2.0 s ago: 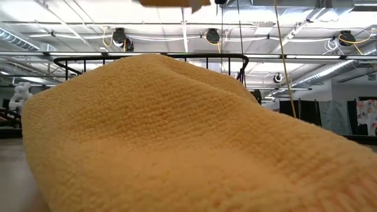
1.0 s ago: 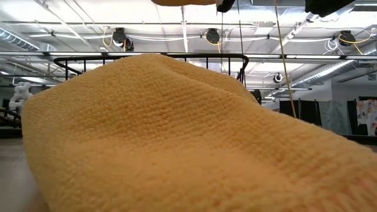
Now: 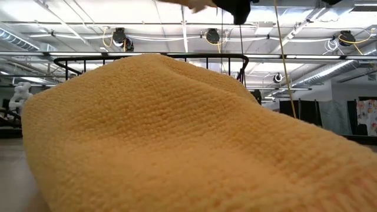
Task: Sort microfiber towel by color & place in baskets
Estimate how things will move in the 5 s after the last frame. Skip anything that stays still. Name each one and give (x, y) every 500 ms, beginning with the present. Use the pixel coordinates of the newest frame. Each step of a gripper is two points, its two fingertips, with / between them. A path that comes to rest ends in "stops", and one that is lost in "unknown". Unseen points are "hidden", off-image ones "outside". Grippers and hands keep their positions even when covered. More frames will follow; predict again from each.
orange microfiber towel: (186, 144) (186, 144) (186, 144) (186, 144) (186, 144) (186, 144) (186, 144) (186, 144) (186, 144) (188, 147) (200, 158)
orange microfiber towel: (191, 3) (62, 6) hidden hidden hidden hidden hidden hidden hidden hidden hidden
robot's left gripper: outside outside outside outside outside outside outside outside outside outside (4, 8)/outside
robot's right gripper: outside outside outside outside outside outside outside outside outside/(267, 22) (227, 24)/(211, 69) (197, 179)/(194, 169)

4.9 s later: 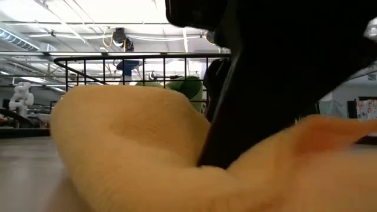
orange microfiber towel: (200, 160) (199, 148) (213, 48) hidden hidden hidden hidden hidden hidden (12, 2) hidden
robot's right gripper: (198, 164)/(194, 159) (184, 169)/(184, 169) outside outside outside outside outside outside outside outside outside

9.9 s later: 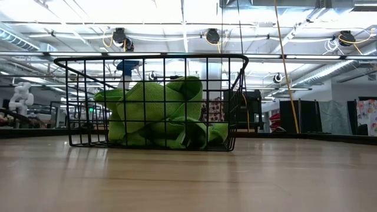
robot's left gripper: outside outside outside outside (118, 11)/(118, 11) (101, 30)/(101, 29) (91, 35)/(91, 35) (84, 42)/(84, 42) (80, 44)/(80, 44) stops
robot's right gripper: outside outside outside outside (279, 23)/(279, 23) (302, 52)/(302, 52) (300, 62)/(300, 62) (296, 63)/(296, 63) (301, 61)/(301, 61) (312, 32)/(312, 32) (314, 40)/(314, 40)

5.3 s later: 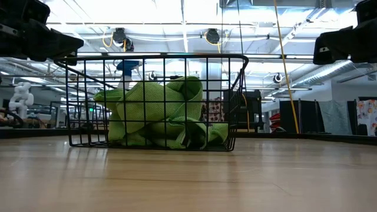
robot's left gripper: (81, 45)/(81, 45) (87, 44)/(87, 44) (89, 50)/(89, 50) stops
robot's right gripper: (321, 36)/(321, 36) (311, 45)/(311, 45) (310, 46)/(310, 46) (310, 46)/(310, 46) (308, 46)/(308, 46) (314, 43)/(314, 43) (299, 59)/(299, 59) (298, 59)/(298, 59) (301, 50)/(301, 50) stops

